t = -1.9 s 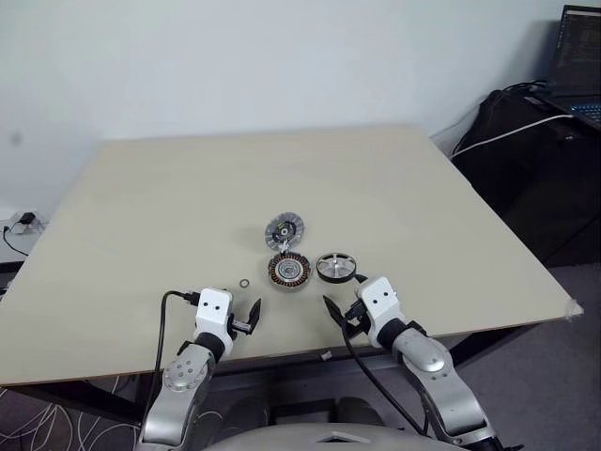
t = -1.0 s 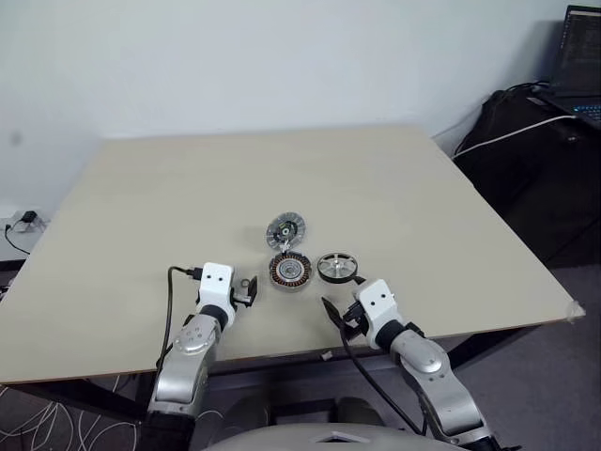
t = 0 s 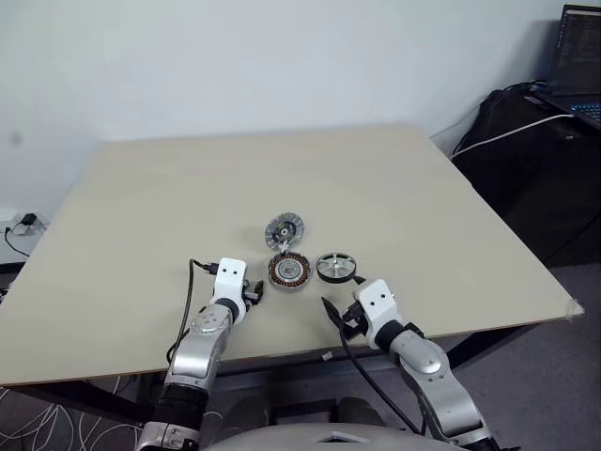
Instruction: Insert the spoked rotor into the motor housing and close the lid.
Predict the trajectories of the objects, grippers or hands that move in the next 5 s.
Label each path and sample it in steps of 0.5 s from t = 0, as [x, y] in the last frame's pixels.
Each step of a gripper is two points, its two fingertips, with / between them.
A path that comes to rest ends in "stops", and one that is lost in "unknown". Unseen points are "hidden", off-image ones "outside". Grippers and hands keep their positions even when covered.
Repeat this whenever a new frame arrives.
small metal ring: [244, 283] [251, 270] [258, 256] [281, 259] [285, 267] [287, 272] [287, 272] [285, 272] hidden hidden hidden
left gripper: [239, 279]/[262, 281] [246, 266]/[262, 268] [253, 253]/[263, 255] [276, 255]/[287, 260] [278, 260]/[297, 268] [281, 261]/[296, 267] [239, 279]/[242, 279] [233, 284]/[237, 284] stops
right gripper: [321, 297]/[353, 276] [321, 295]/[353, 275] [320, 293]/[352, 274] [320, 294]/[353, 274] [321, 294]/[353, 275] [321, 295]/[354, 275] [313, 282]/[325, 273] [290, 271]/[294, 267] [280, 270]/[284, 268] stops

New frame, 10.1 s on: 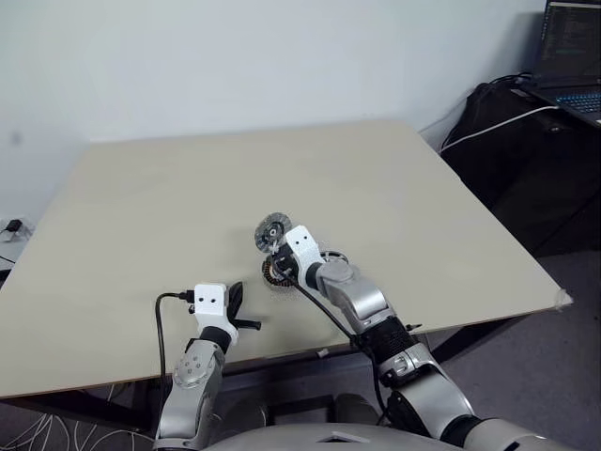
spoked rotor: [329, 266] [329, 266] [329, 266] [329, 266] [329, 266] [329, 266] [326, 267] [324, 264] [324, 261] [310, 248] [278, 264]
right gripper: [272, 267]/[276, 264] [272, 268]/[276, 265] [272, 265]/[276, 262] [289, 254]/[293, 251] [324, 245]/[327, 240] [349, 266]/[351, 261] [338, 261]/[336, 253] [332, 260]/[330, 252] [333, 262]/[333, 257] [322, 250]/[322, 245] [291, 265]/[291, 260]

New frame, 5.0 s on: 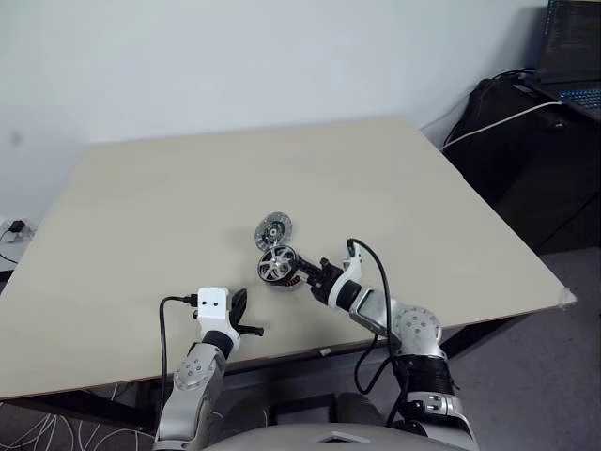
round grey motor lid: [273, 232] [273, 232] [271, 231] [269, 236] [263, 241] stops
right gripper: [291, 265]/[291, 260] [292, 265]/[292, 260] [284, 256]/[283, 252] [301, 250]/[299, 240] [321, 237]/[318, 224] [283, 270]/[283, 262] [259, 298]/[263, 293] [261, 303]/[271, 295] [266, 297]/[283, 281] [267, 294]/[287, 278] [273, 282]/[293, 268]

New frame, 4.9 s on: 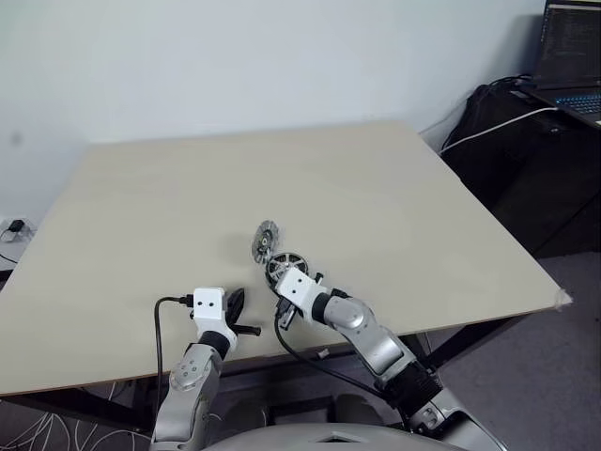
spoked rotor: [286, 272] [285, 272] [285, 272] [285, 273] [285, 272] [285, 272] [285, 272] [285, 271] [288, 270] [298, 271] [304, 273]
motor housing with copper coils: [287, 274] [286, 274] [285, 274] [285, 276] [285, 275] [285, 274] [285, 274] [285, 274] [288, 273] [296, 274] [301, 276]
round grey motor lid: [265, 241] [263, 242] [262, 242] [262, 242] [262, 242] [262, 242] [262, 242] [266, 245] [277, 237] [296, 238] [319, 242]
right gripper: [271, 288]/[292, 272] [279, 257]/[297, 248] [276, 262]/[295, 253] [274, 276]/[295, 262] [285, 278]/[290, 250] [295, 288]/[286, 255] [295, 291]/[284, 257] [287, 285]/[280, 265] [284, 279]/[280, 264] [290, 279]/[290, 264] [290, 280]/[294, 265]

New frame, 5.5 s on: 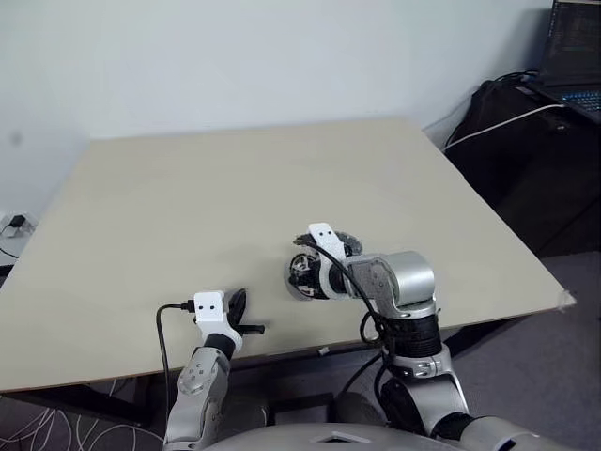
spoked rotor: [309, 274] [300, 277] [296, 277] [297, 277] [301, 277] [301, 277] [301, 277] [300, 278] hidden hidden hidden
motor housing with copper coils: [306, 277] [299, 280] [296, 280] [297, 280] [301, 280] [301, 280] [301, 280] [300, 281] [308, 280] [313, 285] [312, 292]
round grey motor lid: [342, 247] [331, 248] [323, 247] [323, 247] [327, 247] [328, 247] [328, 247] [325, 247] [340, 261] [351, 283] [350, 299]
right gripper: [291, 281]/[298, 266] [285, 289]/[290, 268] [284, 296]/[287, 268] [304, 299]/[299, 269] [312, 296]/[302, 269] [315, 294]/[304, 269] [314, 294]/[304, 269] [311, 290]/[303, 274] [312, 287]/[310, 272] [312, 290]/[314, 274] [309, 296]/[314, 280]

